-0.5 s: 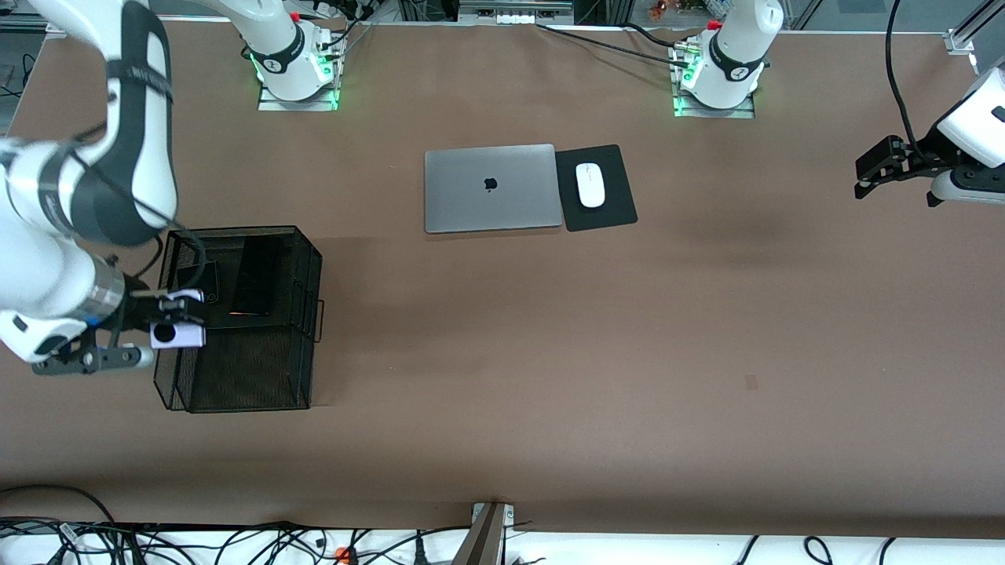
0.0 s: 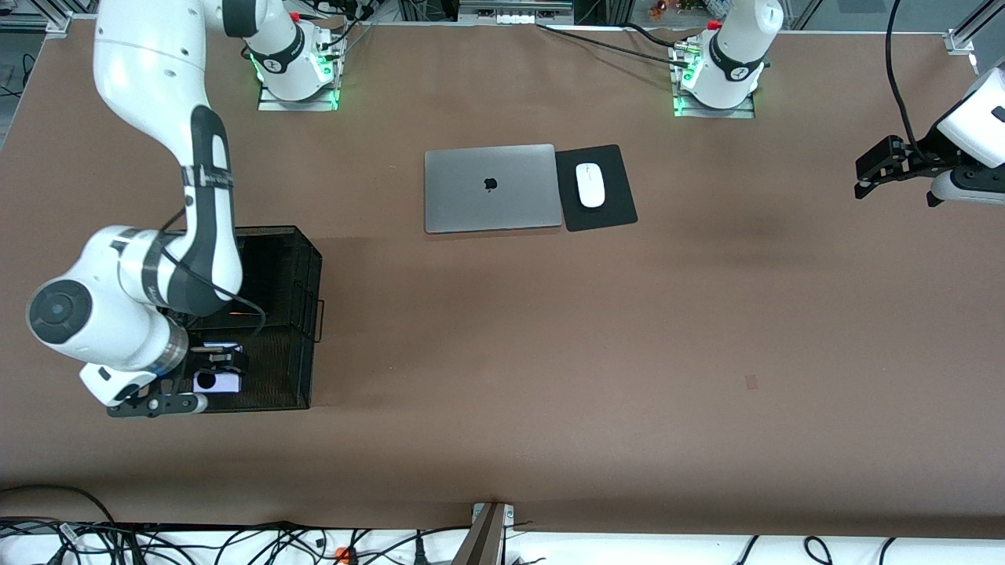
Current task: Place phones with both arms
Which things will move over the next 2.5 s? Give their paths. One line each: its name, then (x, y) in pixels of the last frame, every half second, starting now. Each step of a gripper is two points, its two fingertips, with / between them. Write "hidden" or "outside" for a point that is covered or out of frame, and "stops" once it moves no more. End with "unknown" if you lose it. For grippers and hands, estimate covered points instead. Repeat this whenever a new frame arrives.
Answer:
lavender flip phone: (218, 367) (226, 367) (233, 366) stops
robot's right gripper: (195, 373)/(238, 371) (211, 370)/(250, 369) (207, 373)/(253, 373) (169, 345)/(219, 343) (118, 270)/(175, 269) (55, 207)/(116, 209)

